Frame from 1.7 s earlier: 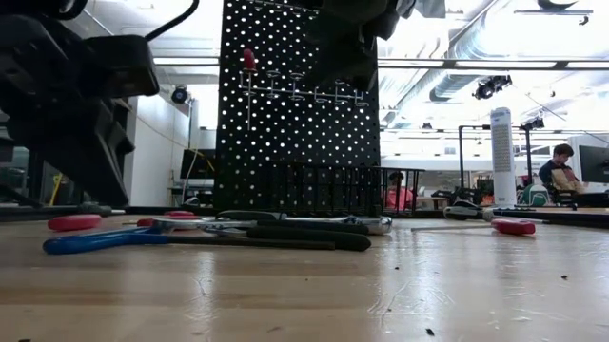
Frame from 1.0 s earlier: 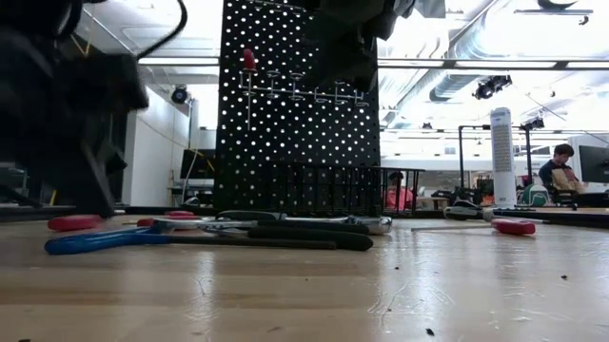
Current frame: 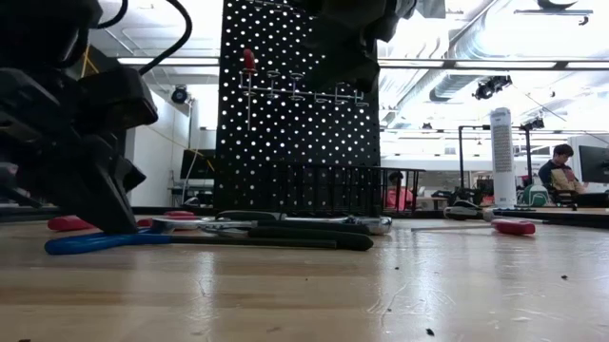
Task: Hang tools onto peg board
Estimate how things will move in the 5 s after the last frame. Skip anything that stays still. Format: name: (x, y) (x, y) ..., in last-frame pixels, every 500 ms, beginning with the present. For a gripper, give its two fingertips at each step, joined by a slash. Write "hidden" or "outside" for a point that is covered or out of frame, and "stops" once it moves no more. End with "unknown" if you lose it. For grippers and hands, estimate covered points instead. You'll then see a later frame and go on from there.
blue T-handle hex key: (183, 242) (160, 242) (151, 242) (151, 242) (175, 243) (179, 243) (202, 244) (224, 244) (238, 244) stops
robot's left gripper: (114, 247)/(114, 247) (106, 199)/(106, 199) (34, 174)/(34, 174) (41, 203)/(41, 203) (44, 261)/(44, 261) (51, 262)/(51, 262) (56, 260)/(56, 260) (56, 198)/(56, 198) (126, 53)/(126, 53) (123, 121)/(123, 121) (137, 195)/(137, 195)
robot's right gripper: (309, 56)/(312, 88) (305, 89)/(308, 120) (302, 87)/(305, 117) (300, 88)/(304, 118) (309, 97)/(308, 129) (309, 197)/(303, 214) (324, 316)/(321, 312) (332, 304)/(332, 304) (330, 181)/(330, 181) (350, 184)/(350, 184) (382, 224)/(377, 229)

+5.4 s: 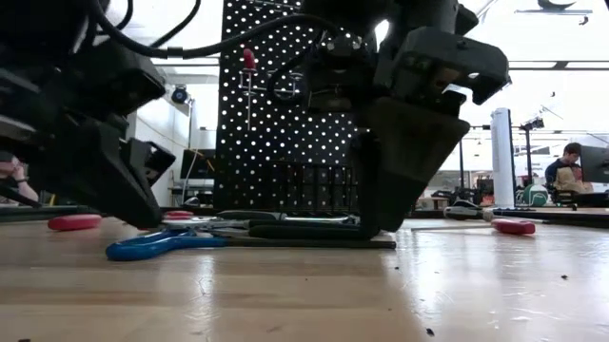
blue T-handle hex key: (239, 245) (249, 246) (257, 243) (264, 237) (271, 231) (279, 245) (281, 249) (285, 248) (307, 256) (334, 266) (362, 276)
black-handled ratchet: (287, 232) (287, 232) (286, 233) (286, 233) (286, 233) (286, 233) (286, 233) (286, 233) (275, 232) (261, 231) (247, 230)
black-handled adjustable wrench: (255, 226) (254, 226) (253, 226) (253, 226) (253, 226) (253, 226) (253, 226) (253, 226) (243, 226) (231, 225) (219, 224)
robot's left gripper: (155, 204)/(155, 204) (146, 272)/(146, 272) (148, 270)/(148, 270) (167, 240)/(167, 240) (171, 132)/(171, 132) (194, 89)/(194, 88) (167, 137)/(166, 136) (184, 199)/(184, 199) (185, 272)/(185, 272) (181, 278)/(181, 278) (167, 269)/(167, 269)
robot's right gripper: (387, 228)/(372, 235) (400, 234)/(385, 239) (440, 290)/(430, 284) (443, 303)/(443, 303) (431, 209)/(431, 209) (408, 153)/(408, 153) (386, 174)/(386, 174) (375, 205)/(375, 205) (389, 207)/(389, 207) (427, 208)/(427, 208) (420, 169)/(419, 169)

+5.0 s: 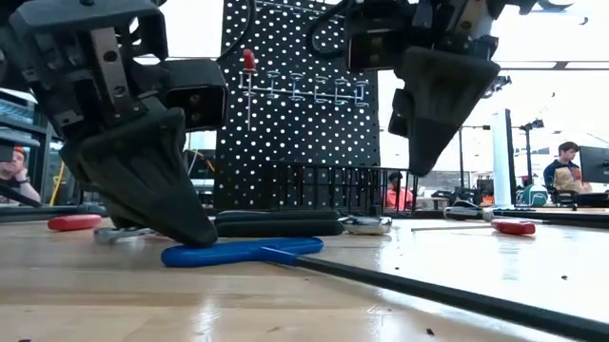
blue T-handle hex key: (362, 276) (344, 279) (327, 282) (324, 282) (347, 279) (352, 259) (352, 259) (355, 260) (360, 260) (372, 261) (383, 260)
black-handled ratchet: (247, 230) (248, 232) (249, 234) (249, 235) (249, 235) (251, 234) (251, 234) (251, 234) (251, 234) (251, 234) (227, 229)
black-handled adjustable wrench: (219, 224) (217, 226) (215, 228) (215, 228) (215, 228) (215, 228) (215, 228) (215, 228) (215, 228) (215, 228) (207, 219)
robot's left gripper: (167, 269)/(167, 269) (212, 188)/(212, 188) (222, 191)/(222, 191) (208, 224)/(208, 224) (112, 199)/(112, 199) (163, 138)/(163, 138) (242, 165)/(242, 165) (232, 209)/(232, 209) (251, 192)/(251, 192) (242, 282)/(242, 282) (254, 282)/(254, 282)
robot's right gripper: (420, 169)/(419, 169) (399, 107)/(399, 107) (289, 135)/(289, 135) (352, 272)/(352, 272) (413, 288)/(413, 288) (453, 243)/(453, 243) (517, 215)/(517, 215) (584, 197)/(584, 197) (546, 136)/(546, 136) (548, 135)/(548, 135) (596, 111)/(556, 170)

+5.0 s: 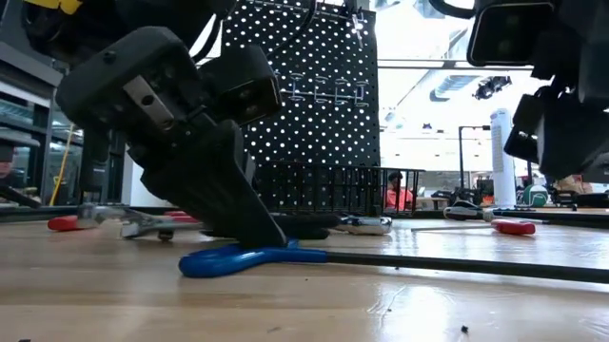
blue T-handle hex key: (383, 260) (368, 255) (363, 253) (377, 253) (397, 255) (397, 254) (434, 258) (425, 255) (426, 262) stops
black-handled adjustable wrench: (207, 219) (197, 227) (192, 230) stops
robot's left gripper: (254, 282)/(254, 282) (274, 163)/(274, 163) (251, 193)/(251, 193) (262, 268)/(262, 268) (272, 269)/(272, 269) (285, 250)/(285, 250) (298, 105)/(298, 105) (263, 26)/(263, 26) (233, 7)/(232, 2) (253, 89)/(253, 89) (297, 153)/(297, 153)
robot's right gripper: (596, 111)/(556, 170) (599, 129)/(547, 183) (597, 120)/(546, 176) (607, 112)/(547, 170) (555, 269)/(500, 263) (566, 338)/(564, 336) (583, 283)/(583, 283) (518, 190)/(518, 190) (503, 181)/(503, 181) outside outside

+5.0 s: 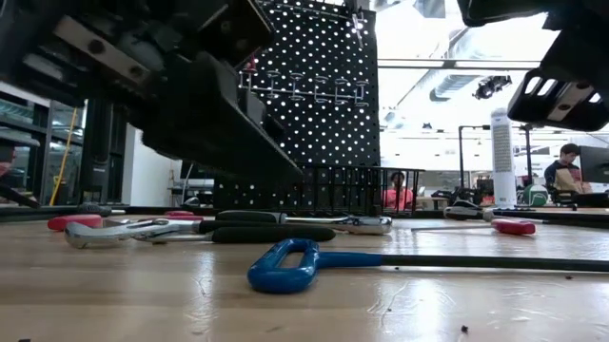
blue T-handle hex key: (426, 262) (439, 258) (448, 263) (451, 264) (448, 263) (424, 240) (372, 172) (376, 175) (383, 180) (383, 181) (383, 190)
black-handled adjustable wrench: (192, 230) (192, 230) (187, 231) (186, 231) (185, 230) (180, 228) (171, 231) stops
robot's left gripper: (297, 153)/(297, 153) (258, 253)/(258, 253) (265, 166)/(265, 166) (330, 147)/(330, 147) (332, 204)/(332, 204) (264, 269)/(264, 269) (245, 274)/(245, 274) (247, 271)/(247, 271) (248, 270)/(248, 270) (253, 269)/(253, 269) (259, 265)/(259, 265)
robot's right gripper: outside outside outside outside outside outside (589, 184)/(579, 192) (568, 35)/(535, 91) (512, 70)/(482, 122) (500, 139)/(478, 172) (473, 157)/(472, 158)

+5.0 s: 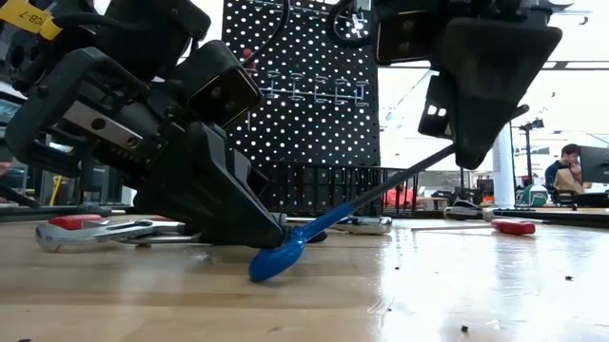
robot's left gripper: (259, 265)/(259, 265) (209, 99)/(209, 99) outside outside outside outside outside outside outside outside outside
robot's right gripper: (473, 157)/(472, 158) (562, 66)/(561, 66) outside outside outside outside outside outside outside outside outside

